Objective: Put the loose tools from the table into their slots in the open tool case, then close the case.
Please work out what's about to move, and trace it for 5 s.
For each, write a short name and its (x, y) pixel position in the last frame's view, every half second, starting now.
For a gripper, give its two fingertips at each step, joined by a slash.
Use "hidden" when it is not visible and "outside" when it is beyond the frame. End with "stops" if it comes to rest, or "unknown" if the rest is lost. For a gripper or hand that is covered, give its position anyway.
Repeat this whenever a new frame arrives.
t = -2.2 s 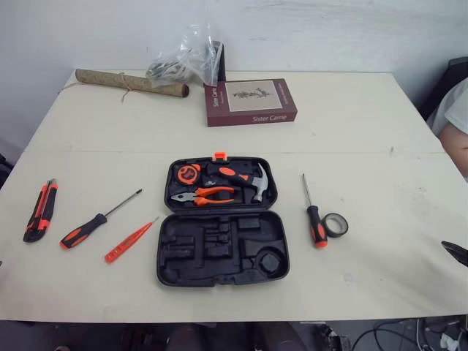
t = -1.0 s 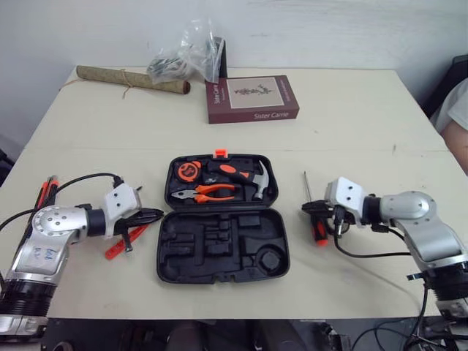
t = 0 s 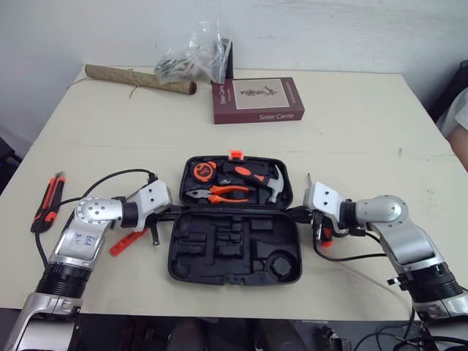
black and orange screwdriver: (102, 216) (101, 217) (101, 217) (102, 217) (100, 218) (98, 216) (111, 202) (196, 211) (217, 224) (224, 227) (228, 223)
left gripper: (189, 208)/(188, 212) (150, 218)/(150, 221) (115, 215)/(124, 225) (82, 209)/(101, 228) (81, 213)/(100, 234) (82, 218)/(95, 235) (97, 210)/(105, 220) (176, 208)/(176, 225) (201, 218)/(198, 233) (208, 220)/(205, 234) (212, 214)/(209, 237)
right gripper: (282, 211)/(282, 214) (319, 201)/(319, 204) (335, 191)/(329, 208) (347, 182)/(333, 215) (334, 189)/(321, 234) (325, 202)/(314, 249) (328, 201)/(316, 247) (344, 198)/(329, 239) (344, 193)/(328, 233) (341, 192)/(324, 232) (339, 192)/(322, 233)

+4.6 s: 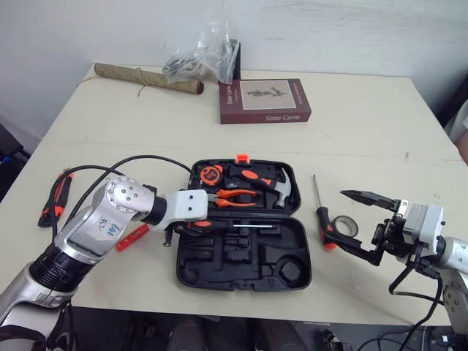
left gripper: (210, 220)/(207, 234) (213, 213)/(209, 238) (224, 205)/(223, 218) (237, 208)/(237, 211) (242, 218)/(241, 221) (160, 193)/(172, 217) outside outside (144, 187)/(159, 223) (165, 191)/(177, 229) (169, 192)/(181, 229)
right gripper: (340, 192)/(323, 232) (339, 193)/(322, 233) (338, 194)/(321, 234) (337, 193)/(320, 232) (336, 196)/(317, 233) (413, 221)/(384, 249) (461, 244)/(436, 268) (407, 229)/(385, 250) (345, 215)/(325, 235) (342, 243)/(319, 259) (330, 237)/(305, 249)

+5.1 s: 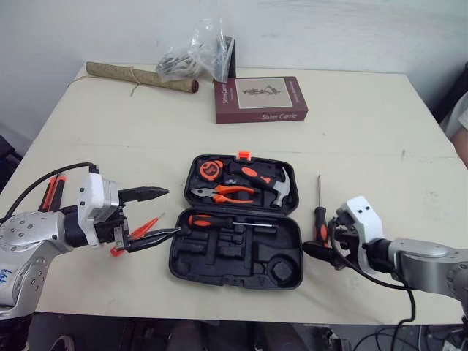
black and orange screwdriver: (320, 216) (316, 217) (310, 205) (277, 197) (249, 240) (252, 233) (250, 233) (247, 234) (248, 236) stops
orange voltage tester pen: (136, 235) (135, 236) (133, 236) stops
black and orange utility knife: (50, 204) (48, 205) (47, 206) (45, 206) (43, 207) (41, 209) (39, 210) (39, 210) (39, 210) stops
roll of black tape: (342, 227) (343, 222) (343, 220) (342, 219) stops
left gripper: (170, 192)/(181, 229) (172, 192)/(184, 230) (172, 193)/(184, 232) (170, 205)/(179, 245) (167, 225)/(174, 268) (168, 226)/(175, 268) (167, 226)/(175, 266) (167, 224)/(175, 265) (166, 223)/(175, 264) (166, 220)/(175, 261) (168, 219)/(177, 260)
right gripper: (327, 235)/(302, 246) (328, 225)/(314, 233) (324, 215)/(309, 223) (296, 200)/(289, 214) (268, 234)/(267, 248) (267, 226)/(267, 242) (263, 227)/(262, 242) (261, 226)/(260, 242) (262, 222)/(262, 243) (253, 226)/(253, 241) (234, 243)/(235, 247)

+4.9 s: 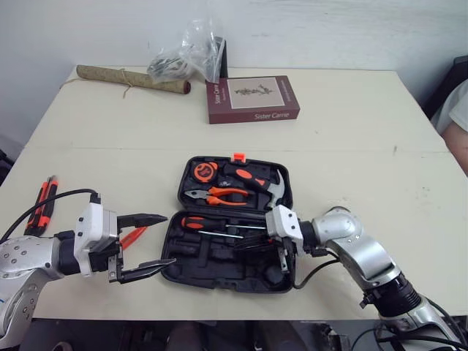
black and orange screwdriver: (220, 224) (219, 224) (220, 225) (222, 226) (224, 224) stops
orange voltage tester pen: (130, 238) (129, 238) (131, 239) (133, 239) (136, 237) (135, 237) (136, 236) (137, 234) (154, 222) (190, 218) (213, 242)
black and orange utility knife: (42, 208) (41, 208) (43, 208) (45, 207) (49, 205) (48, 205) (50, 204) (50, 203) (54, 201) (58, 199) (54, 201)
roll of black tape: (339, 219) (339, 218) (341, 220) (343, 221) (344, 222) (343, 221) (344, 221) stops
left gripper: (168, 219)/(177, 260) (170, 220)/(178, 262) (129, 222)/(145, 259) (89, 225)/(111, 256) (0, 235)/(21, 263) (0, 234)/(3, 260) (77, 227)/(89, 253) (126, 227)/(139, 246) (145, 221)/(148, 231) (180, 212)/(178, 227) (204, 232)/(201, 247)
right gripper: (234, 245)/(235, 249) (236, 235)/(236, 239) (271, 220)/(269, 237) (306, 205)/(303, 235) (393, 199)/(380, 231) (424, 209)/(403, 238) (354, 220)/(344, 265) (312, 224)/(309, 277) (318, 219)/(314, 269) (326, 217)/(320, 264) (330, 217)/(322, 261)

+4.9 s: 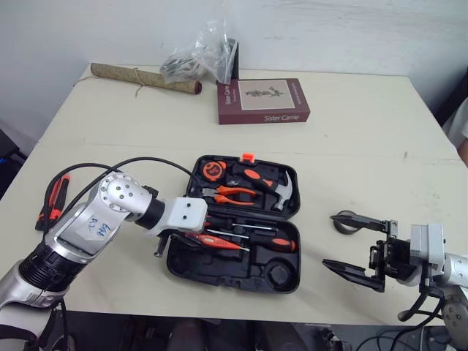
left gripper: (204, 233)/(201, 247) (202, 232)/(199, 247) (202, 230)/(199, 246) (201, 230)/(199, 244) (202, 235)/(201, 239) (209, 235)/(208, 239) (195, 232)/(194, 237) (139, 226)/(140, 231) (75, 221)/(77, 225) (40, 216)/(44, 219) (48, 211)/(56, 214)
right gripper: (330, 217)/(322, 261) (329, 218)/(321, 262) (330, 222)/(323, 266) (333, 227)/(326, 271) (331, 225)/(325, 267) (330, 223)/(322, 264) (353, 217)/(342, 256) (349, 205)/(336, 246) (336, 194)/(322, 237) (328, 188)/(313, 232) (324, 191)/(310, 235)

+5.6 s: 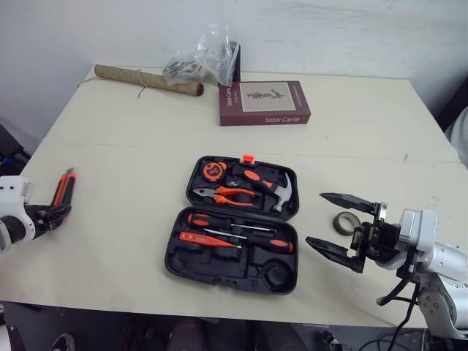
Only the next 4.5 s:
black and orange utility knife: (60, 199) (175, 229) (206, 260) (212, 263) (218, 261) (219, 259) (220, 259) (220, 264) stops
left gripper: (58, 206)/(72, 208) (164, 223)/(164, 247) (193, 251)/(187, 271) (197, 253)/(192, 271) (201, 250)/(196, 267) (201, 250)/(196, 266) (201, 250)/(196, 266) (206, 253)/(201, 269) (216, 256)/(213, 266) (227, 258)/(225, 264)
right gripper: (320, 195)/(306, 239) (331, 218)/(322, 263) (332, 244)/(332, 295) (338, 256)/(339, 308) (347, 264)/(346, 315) (344, 259)/(343, 309) (342, 255)/(339, 304) (339, 252)/(337, 301) stops

